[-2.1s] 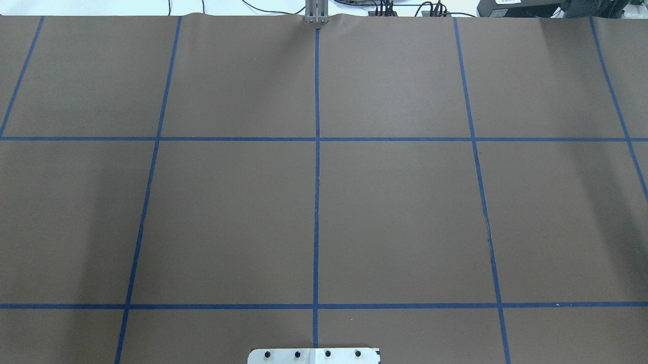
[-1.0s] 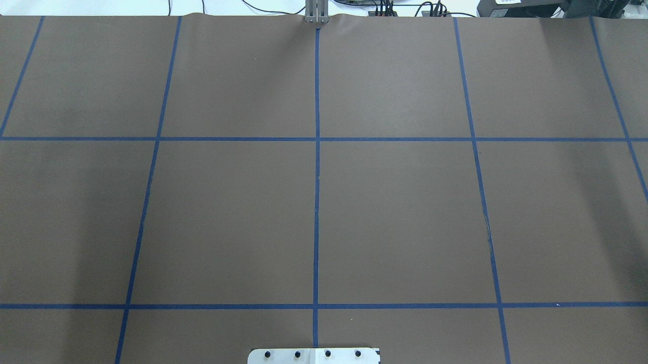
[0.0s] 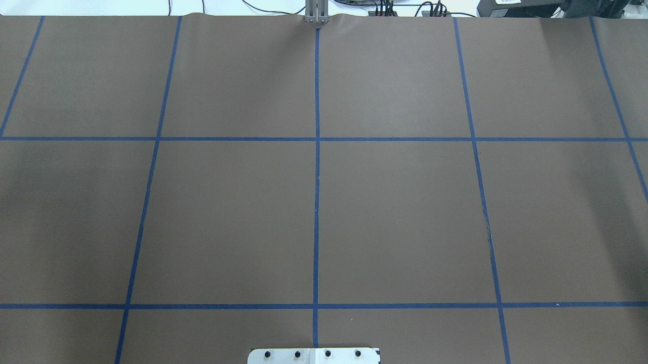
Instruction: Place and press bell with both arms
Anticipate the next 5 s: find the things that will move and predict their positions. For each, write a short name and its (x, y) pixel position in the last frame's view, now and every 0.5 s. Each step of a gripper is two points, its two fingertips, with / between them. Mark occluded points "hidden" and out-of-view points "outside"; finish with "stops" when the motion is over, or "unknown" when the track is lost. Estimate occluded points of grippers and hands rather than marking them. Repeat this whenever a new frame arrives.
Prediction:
robot's right gripper: outside outside outside (646, 172)/outside stops

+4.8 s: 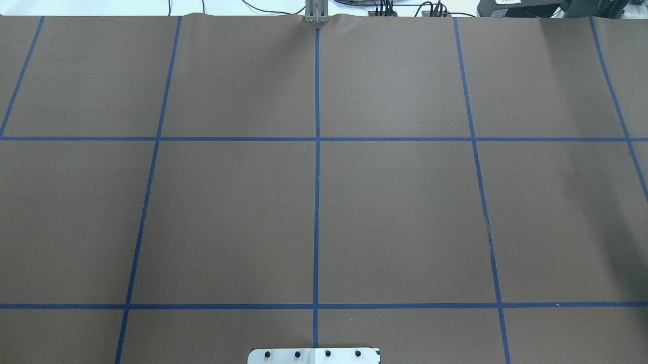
light blue call bell: hidden hidden hidden hidden hidden hidden (50, 167) (116, 161) (201, 178) (270, 187) (310, 189)
robot's left gripper: outside outside outside outside outside outside (10, 179)/(33, 168) (106, 162)/(130, 152) (192, 178)/(218, 170) (258, 184)/(284, 179) (297, 187)/(322, 183)

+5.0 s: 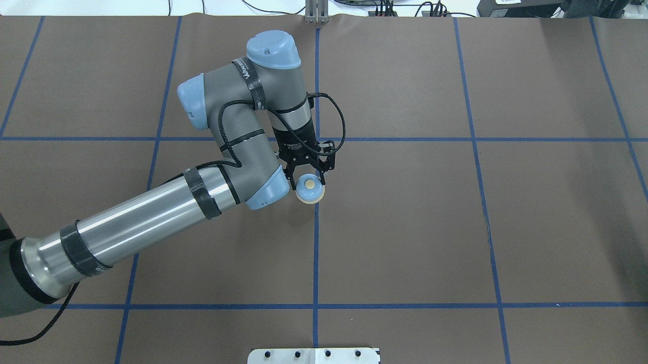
robot's left gripper: (295, 187)/(320, 182) (304, 189)/(328, 185) (306, 195)/(331, 190) (304, 196)/(333, 191) (303, 185)/(336, 179) (232, 169)/(268, 161) (127, 172)/(163, 169) (77, 169)/(113, 168) (65, 168)/(101, 167) stops
robot's right gripper: (646, 181)/outside (646, 181)/outside (646, 182)/outside (645, 181)/outside (643, 178)/outside (601, 148)/(633, 146) (476, 135)/(513, 138) (347, 186)/(374, 191) (314, 194)/(314, 194) (312, 199)/(312, 199) (309, 199)/(309, 199)

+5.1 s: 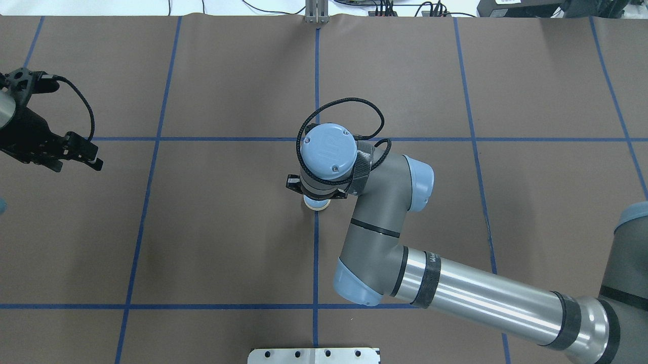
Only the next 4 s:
robot's left gripper: (62, 167)/(100, 167) (62, 167)/(100, 167) (40, 163)/(78, 165) outside/(20, 170) outside outside outside outside outside
robot's right gripper: (308, 198)/(308, 198) (319, 185)/(319, 185) (402, 166)/(402, 166) (551, 145)/(552, 145) outside outside outside stops

